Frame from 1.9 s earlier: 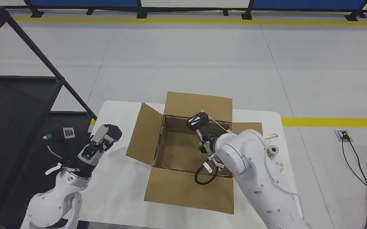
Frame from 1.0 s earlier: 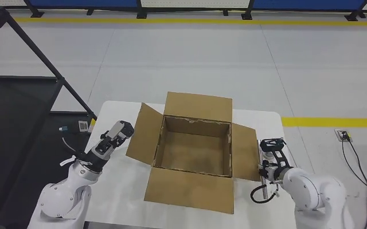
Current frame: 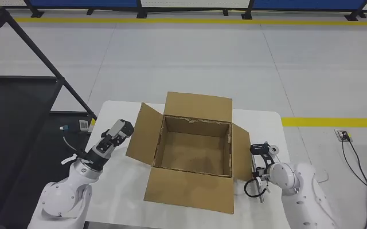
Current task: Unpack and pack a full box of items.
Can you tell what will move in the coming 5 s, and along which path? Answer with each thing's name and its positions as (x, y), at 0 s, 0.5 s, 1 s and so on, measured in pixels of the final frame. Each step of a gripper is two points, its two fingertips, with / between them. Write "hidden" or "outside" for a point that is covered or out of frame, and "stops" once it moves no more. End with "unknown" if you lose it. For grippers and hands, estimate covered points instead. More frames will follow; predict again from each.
cardboard box: (194, 149) (193, 149) (193, 149) (193, 149) (193, 149) (192, 149) (187, 149) stops
robot's left gripper: (129, 123)/(121, 121) (128, 123)/(120, 122) (130, 124)/(121, 123) (127, 125)/(118, 124) (124, 126)/(115, 126) (124, 126)/(114, 126) (124, 125)/(115, 125) (126, 124)/(116, 123) (133, 124)/(125, 123) (132, 125)/(124, 124) (130, 125)/(122, 125)
robot's right gripper: (255, 174)/(255, 174) (251, 174)/(258, 174) (255, 164)/(271, 164) (257, 145)/(288, 148) (254, 138)/(280, 140) (234, 143)/(259, 141) (229, 145)/(254, 140) (250, 161)/(282, 148) (251, 192)/(279, 173) (241, 193)/(268, 176) (240, 182)/(266, 173)

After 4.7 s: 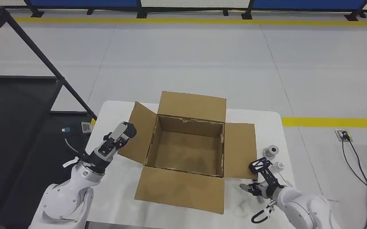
metal rod: (256, 179) (256, 179) (256, 179) (256, 179) (255, 178) (261, 171) (272, 161) (245, 143) (211, 143) (184, 144) (188, 151)
robot's left gripper: (131, 125)/(123, 125) (130, 125)/(122, 125) (129, 126)/(121, 125) (128, 125)/(120, 125) (128, 125)/(120, 124) (128, 125)/(119, 124) (130, 126)/(122, 125) (127, 127)/(117, 129) (114, 127)/(101, 129) stops
robot's right gripper: (239, 187)/(266, 174) (241, 180)/(263, 171) (246, 177)/(260, 173) (248, 177)/(260, 173) (248, 177)/(258, 175) (253, 174)/(254, 174) (270, 159)/(271, 159) (243, 142)/(244, 142) (185, 137)/(185, 136) (183, 144)/(184, 143) (190, 151)/(190, 150)

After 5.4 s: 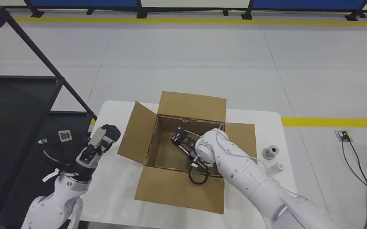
small white bottle: (276, 168) hidden hidden hidden (276, 168) (278, 168) (274, 149) (242, 139) (202, 141) hidden (190, 143)
robot's right gripper: (189, 156)/(194, 150) (181, 153)/(188, 144) (202, 153)/(216, 139) (257, 161)/(292, 152) (266, 170)/(298, 166) (269, 168)/(283, 166) (279, 149)/(285, 148) (229, 132)/(236, 128) (187, 140)/(192, 135) (188, 141)/(192, 137) (185, 145)/(194, 137)

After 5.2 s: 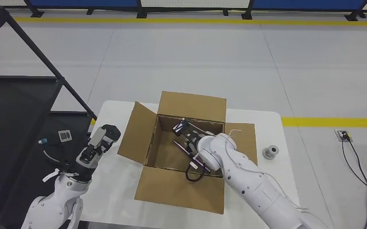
metal flanged bushing: (271, 152) (271, 152) (271, 152) (271, 152) (271, 151) (273, 142) (265, 133) (239, 139) (213, 146) (203, 149) (203, 150)
robot's right gripper: (184, 145)/(195, 135) (201, 134)/(216, 124) (262, 138)/(293, 135) (261, 149)/(293, 148) (261, 150)/(284, 150) (273, 140)/(281, 140) (256, 127)/(266, 125) (202, 148)/(208, 141) (198, 148)/(204, 142) (199, 151)/(205, 146) (198, 152)/(208, 142)

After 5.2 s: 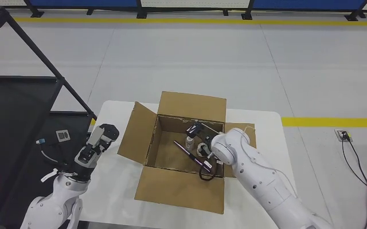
robot's left gripper: (113, 126)/(99, 128) (104, 128)/(92, 127) (111, 133)/(106, 127) (125, 137)/(125, 131) (146, 140)/(150, 137) (158, 144)/(164, 139) (162, 146)/(169, 140) (163, 146)/(170, 139) (163, 145)/(170, 138) (164, 146)/(172, 138) (155, 140)/(159, 135)
robot's right gripper: (198, 152)/(209, 141) (199, 148)/(219, 131) (214, 153)/(236, 130) (222, 148)/(242, 130) (258, 141)/(268, 140) (248, 151)/(255, 148) (241, 149)/(239, 141) (208, 153)/(212, 142) (188, 159)/(201, 142) (183, 163)/(200, 146) (188, 150)/(204, 134)

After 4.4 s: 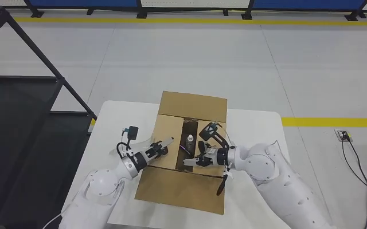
robot's left gripper: (164, 146)/(172, 138) (160, 141)/(165, 135) (131, 161)/(134, 160) (133, 191)/(137, 194) (140, 196)/(140, 201) (140, 183)/(137, 188) (144, 160)/(140, 159) (149, 148)/(152, 145) (158, 145)/(166, 144) (163, 143)/(174, 143) (147, 133)/(154, 130)
robot's right gripper: (183, 164)/(200, 145) (186, 154)/(202, 137) (189, 153)/(205, 136) (209, 112)/(230, 112) (212, 107)/(229, 111) (217, 102)/(225, 107) (224, 103)/(226, 104) (216, 118)/(219, 117) (204, 128)/(214, 133) (206, 130)/(214, 135) (210, 136)/(216, 142)

